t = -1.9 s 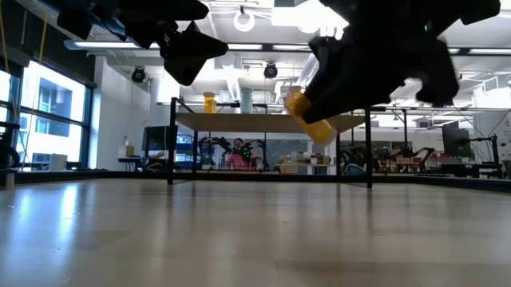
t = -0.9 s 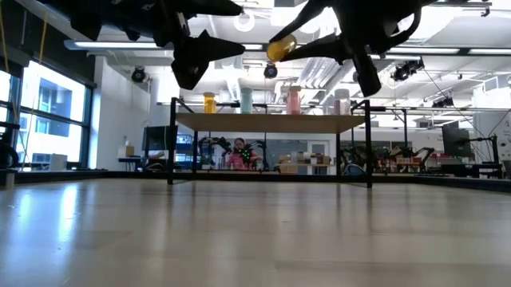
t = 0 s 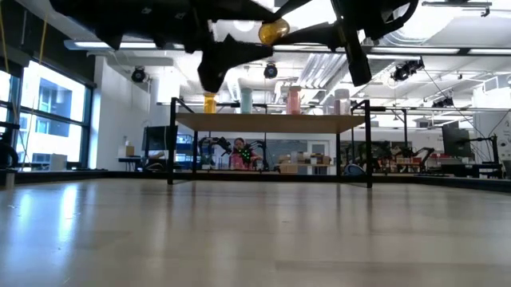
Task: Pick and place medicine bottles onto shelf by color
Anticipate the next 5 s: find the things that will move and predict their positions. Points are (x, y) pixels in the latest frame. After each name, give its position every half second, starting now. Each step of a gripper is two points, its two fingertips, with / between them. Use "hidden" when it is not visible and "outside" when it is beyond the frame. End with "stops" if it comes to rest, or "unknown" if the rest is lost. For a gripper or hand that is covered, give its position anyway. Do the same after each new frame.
yellow medicine bottle: (274, 31) (273, 28) (272, 25) (273, 25) (273, 26) (275, 26) (282, 30) (281, 34) (274, 34) (266, 29) (259, 23)
robot's left gripper: (273, 53)/(274, 21) (277, 47)/(279, 15) (278, 42)/(279, 22) (277, 40)/(278, 25) (277, 40)/(278, 27) (277, 39)/(277, 32) (267, 52)/(267, 45) (259, 31)/(258, 23) (266, 39)/(264, 18) (266, 38)/(264, 13) (267, 28)/(264, 2)
robot's right gripper: (271, 40)/(266, 28) (270, 41)/(266, 29) (268, 34)/(264, 21) (268, 36)/(264, 23) (268, 36)/(264, 24) (268, 35)/(264, 23) (277, 43)/(273, 32) (280, 45)/(275, 33) (272, 47)/(266, 35) (257, 37)/(253, 24) (253, 33)/(249, 20)

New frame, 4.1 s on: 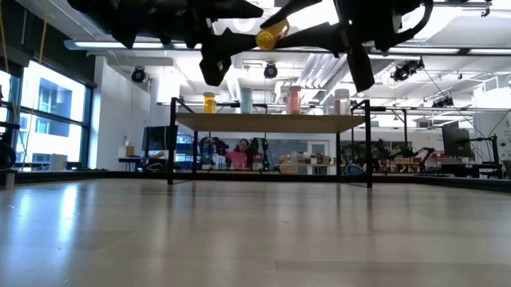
yellow medicine bottle: (272, 34) (265, 28) (257, 21) (255, 21) (255, 20) (256, 22) (256, 28) (255, 26) (253, 20) (250, 13) (251, 13)
robot's left gripper: (266, 40)/(264, 17) (266, 39)/(264, 15) (269, 31)/(265, 5) (272, 24)/(270, 8) (271, 21)/(270, 8) (271, 20)/(270, 6) (272, 28)/(270, 16) (270, 15)/(266, 3) outside outside outside
robot's right gripper: (269, 44)/(264, 32) (256, 37)/(252, 25) (251, 29)/(247, 15) (252, 32)/(247, 18) (250, 31)/(246, 17) (253, 38)/(244, 7) (261, 32)/outside (256, 3)/(260, 6) outside/(261, 22) (247, 12)/(256, 32) (242, 19)/(246, 29)

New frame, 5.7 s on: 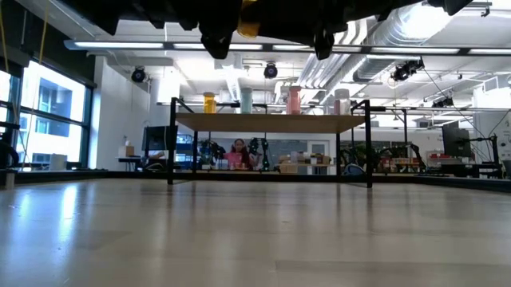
yellow medicine bottle: (250, 14) (252, 16) (253, 18) (254, 19) (256, 23) (257, 23) (248, 17) (229, 12) (214, 34) (208, 69) (206, 88)
robot's left gripper: (271, 8)/outside (268, 23)/(263, 2) (266, 32)/(262, 13) (265, 28)/(262, 15) (265, 28)/(262, 16) (265, 27)/(263, 16) (259, 24)/(256, 14) (238, 3)/outside (217, 40)/(219, 36) (204, 73)/(210, 71) (205, 90)/(211, 90)
robot's right gripper: (242, 20)/(245, 28) (243, 24)/(247, 32) (245, 22)/(248, 30) (245, 21)/(248, 30) (243, 19)/(250, 36) (246, 16)/(254, 37) (254, 15)/(262, 36) (257, 16)/(263, 37) stops

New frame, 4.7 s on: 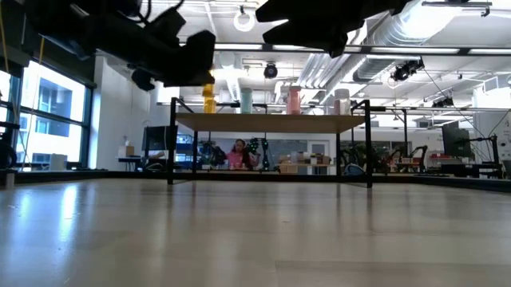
yellow medicine bottle: (208, 81) (204, 93) (203, 99) stops
robot's left gripper: (208, 80)/(214, 79) (205, 94)/(211, 94) (201, 99)/(208, 100) (203, 102)/(210, 102) (203, 103)/(210, 104) (199, 105)/(210, 105) (198, 104)/(212, 105) (195, 103)/(211, 104) (200, 97)/(215, 98) (218, 88)/(225, 78) outside
robot's right gripper: (257, 18)/(263, 38) (257, 20)/(264, 39) (257, 20)/(264, 39) (257, 20)/(264, 40) (258, 20)/(264, 40) (257, 18)/(263, 39) (258, 17)/(263, 38) (258, 17)/(263, 38) (258, 15)/(262, 37) outside/(270, 8) outside

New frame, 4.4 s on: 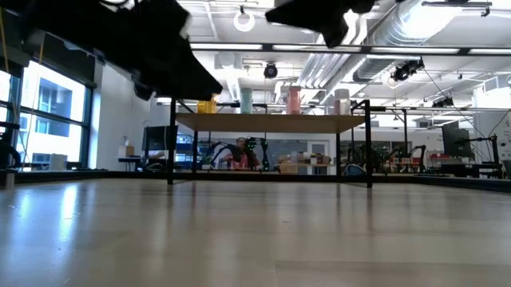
robot's left gripper: (212, 97)/(223, 93) outside outside (116, 25)/(92, 3) (136, 67)/(126, 58) (142, 98)/(136, 91) (144, 101)/(139, 96) (149, 78)/(145, 76) (149, 67)/(146, 63) (148, 85)/(144, 80) (146, 79)/(142, 74)
robot's right gripper: outside/(264, 22) outside outside (375, 14)/(368, 29) (364, 57)/(366, 66) (366, 74)/(373, 82) (368, 80)/(375, 87) (371, 73)/(374, 83) (388, 66)/(390, 77) (389, 73)/(392, 84) (389, 75)/(392, 84)

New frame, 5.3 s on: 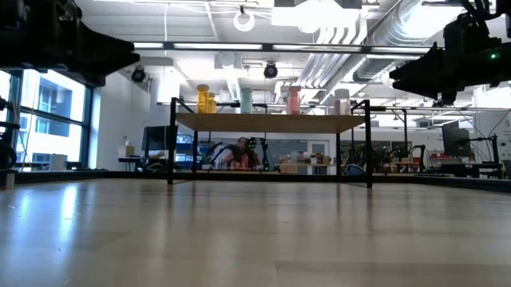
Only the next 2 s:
robot's left gripper: (140, 59)/(136, 51) (136, 49)/(132, 39) stops

